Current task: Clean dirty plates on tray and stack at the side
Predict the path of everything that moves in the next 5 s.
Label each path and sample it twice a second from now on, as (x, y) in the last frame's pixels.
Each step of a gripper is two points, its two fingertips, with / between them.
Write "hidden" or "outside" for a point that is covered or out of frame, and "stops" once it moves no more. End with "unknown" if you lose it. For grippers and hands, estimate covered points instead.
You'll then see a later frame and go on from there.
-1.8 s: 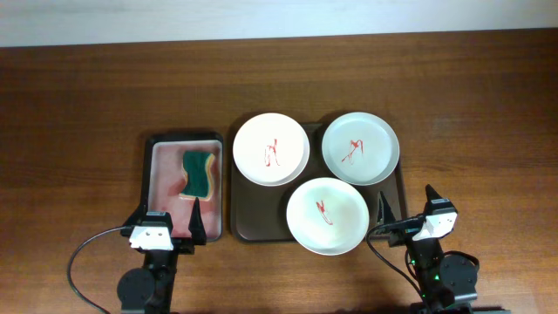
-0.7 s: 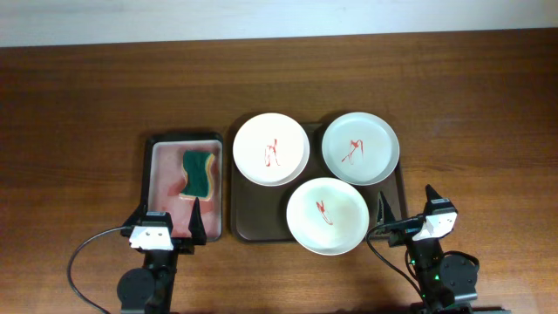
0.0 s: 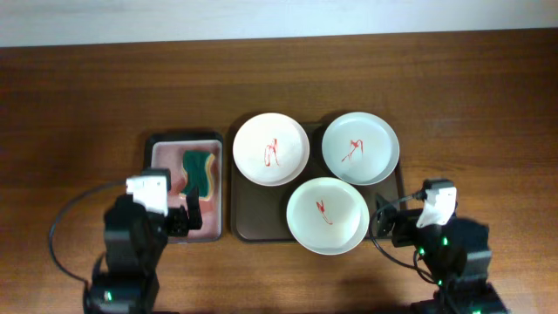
green and yellow sponge: (197, 174) (199, 176) (200, 177) (197, 175) (195, 177) (191, 198) (186, 214) (190, 198) (202, 186) (215, 177) (257, 172)
cream plate: (327, 216) (327, 216) (327, 216) (327, 216) (327, 216) (327, 216) (327, 216) (327, 216) (322, 216) (316, 215) (312, 215)
robot's left gripper: (148, 188)/(195, 189) (162, 153)/(205, 153) (190, 177)/(216, 176) (198, 178)/(200, 178) (194, 164)/(194, 164) (192, 203)/(192, 203) (186, 214)/(186, 214) (189, 208)/(189, 208) (195, 168)/(195, 168) (199, 187)/(199, 187) (298, 183)/(298, 183)
robot's right gripper: (377, 196)/(420, 191) (366, 188)/(407, 187) (364, 189)/(405, 188) (364, 189)/(405, 188) (364, 191)/(405, 191) (364, 192)/(405, 191) (364, 192)/(405, 192) (364, 193)/(405, 193) (357, 214)/(376, 215) (353, 214)/(357, 214) (350, 213)/(353, 213)

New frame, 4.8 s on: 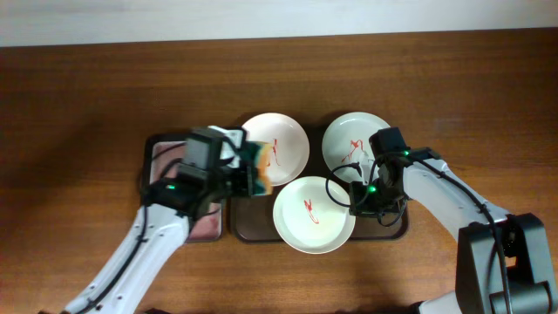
green and yellow sponge: (258, 169) (256, 177) (254, 184) (240, 188) (203, 185) (204, 192) (205, 189) (205, 183) stops
cream plate: (314, 215) (308, 215) (302, 215) (297, 215) (307, 207) (325, 186) (329, 165) (328, 152) (364, 147) (369, 150) (356, 148)
robot's left gripper: (257, 172)/(257, 172) (316, 205)/(316, 205) (297, 197)/(297, 197) (232, 186)/(232, 186) (199, 188)/(206, 188) (187, 182)/(217, 179) (203, 176)/(203, 176) (188, 184)/(217, 181) (206, 195)/(206, 195) (194, 197)/(217, 195) (189, 197)/(218, 195)
robot's right gripper: (350, 213)/(353, 213) (350, 213)/(353, 213) (345, 214)/(355, 215) (333, 212)/(350, 213) (335, 217)/(336, 217) (372, 179)/(372, 179) (359, 161)/(359, 160) (373, 149)/(374, 149) (400, 153)/(400, 153) (462, 167)/(462, 167) (398, 142)/(398, 142)

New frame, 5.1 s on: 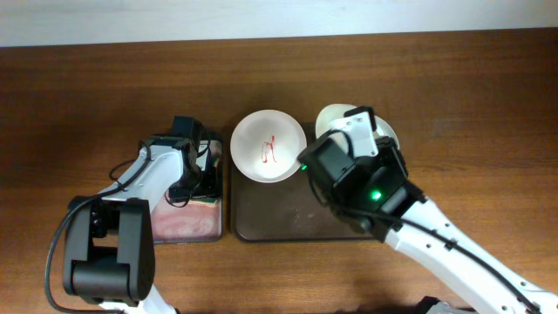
green and yellow sponge: (205, 184) (205, 184) (205, 184) (205, 184) (205, 184) (205, 184) (205, 185) (205, 186) (203, 190) (203, 193) (195, 175)
cream plate: (345, 141) (409, 139) (439, 153) (448, 169) stops
pinkish white plate: (269, 146) (269, 146) (269, 146) (269, 146) (270, 151) (275, 173) (281, 194) (282, 201) (283, 201) (283, 198) (282, 194)
robot's left gripper: (189, 197)/(218, 195) (189, 197)/(218, 195) (189, 197)/(218, 195) (187, 197)/(218, 194) (187, 197)/(218, 194) (187, 197)/(218, 194) (190, 184)/(218, 182) (204, 184)/(204, 184) (194, 189)/(212, 187) (204, 192)/(204, 192) (196, 167)/(196, 167)
robot's right gripper: (388, 140)/(388, 140) (420, 141)/(420, 141) (491, 188)/(491, 189) (371, 137)/(390, 139) (289, 136)/(308, 128) (317, 184)/(317, 184) (318, 192)/(318, 192) (319, 192)/(319, 192) (317, 193)/(323, 192) (318, 191)/(321, 191) (313, 180)/(313, 180)

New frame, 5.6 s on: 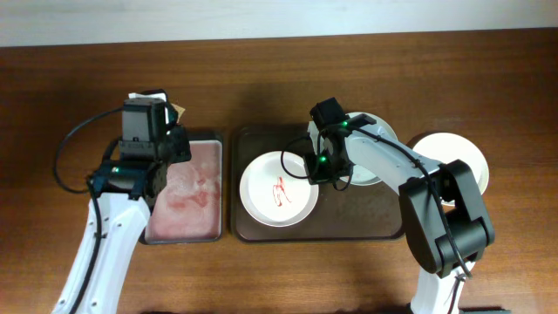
green and yellow sponge: (172, 124) (174, 136) (179, 151) (207, 186) (230, 184) (279, 184) (274, 189) (284, 186) (273, 181) (282, 188) (270, 175)
robot's left gripper: (168, 133)/(168, 133) (166, 132)/(166, 132) (173, 155)/(173, 155) (208, 187)/(208, 187) (220, 170)/(220, 170) (280, 185)/(280, 185) (276, 190)/(276, 190) (286, 183)/(286, 183) (265, 181)/(265, 181) (280, 186)/(280, 186) (264, 182)/(264, 182)

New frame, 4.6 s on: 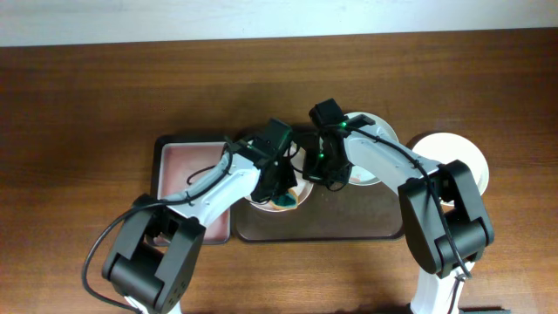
green and yellow sponge: (285, 190) (266, 171) (258, 167) (229, 167) (204, 180) (204, 190) stops
pinkish white plate: (278, 175) (282, 179) (282, 182) (283, 187) (296, 176) (329, 158) (382, 151) (436, 143) (449, 164) (450, 169) (450, 169)
robot's left gripper: (281, 188)/(281, 188) (260, 174)/(260, 174) (264, 187)/(264, 187) (222, 165)/(222, 165) (199, 182)/(199, 182) (201, 189)/(201, 189) stops
robot's right gripper: (311, 181)/(311, 181) (317, 189)/(317, 189) (318, 190)/(318, 190) (316, 186)/(316, 186) (349, 156)/(350, 156) (316, 146)/(316, 146) (325, 141)/(326, 141) (456, 159)/(456, 159) (489, 172)/(495, 180) (410, 169)/(426, 179) (382, 183)/(390, 187)

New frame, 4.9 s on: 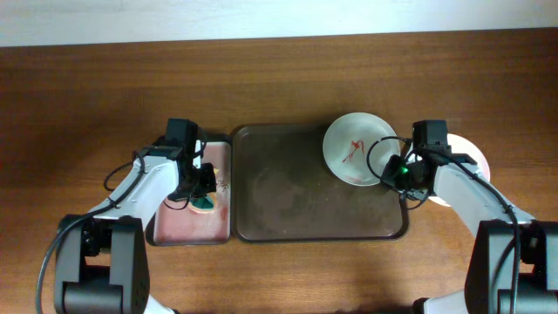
green and yellow sponge: (204, 190) (204, 190) (204, 190) (204, 189) (191, 136) (188, 148) (186, 154) (187, 155) (204, 173) (271, 165) (283, 176)
pale blue plate: (361, 149) (318, 181) (295, 184) (296, 185) (295, 188) (294, 180) (292, 179) (295, 182) (296, 184) (296, 184) (293, 188)
robot's left gripper: (201, 189)/(201, 189) (201, 189)/(201, 189) (201, 189)/(201, 189) (200, 188)/(200, 188) (188, 140)/(188, 140) (175, 145)/(175, 145) (181, 156)/(181, 156) (182, 156)/(182, 156) (199, 174)/(199, 174) (274, 159)/(274, 159) (301, 187)/(301, 187)
robot's right gripper: (382, 179)/(395, 185) (353, 192)/(354, 193) (330, 189)/(335, 189) (331, 189)/(332, 189) (330, 186)/(331, 186) (331, 170)/(332, 170) (330, 177)/(331, 177) stops

